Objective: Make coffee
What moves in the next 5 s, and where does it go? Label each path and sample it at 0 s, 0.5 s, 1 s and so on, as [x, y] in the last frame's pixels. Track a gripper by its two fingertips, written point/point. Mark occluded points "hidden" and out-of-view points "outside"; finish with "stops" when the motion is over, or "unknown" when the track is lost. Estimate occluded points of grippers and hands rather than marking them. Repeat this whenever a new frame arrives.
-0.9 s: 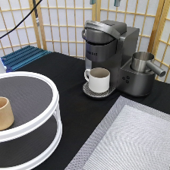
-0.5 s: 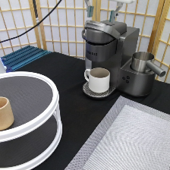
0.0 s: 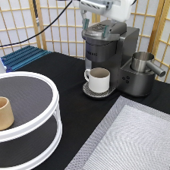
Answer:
silver coffee maker lid handle: [101, 36] [101, 40] stops
gripper: outside outside/[104, 8] outside outside outside outside outside outside outside outside outside

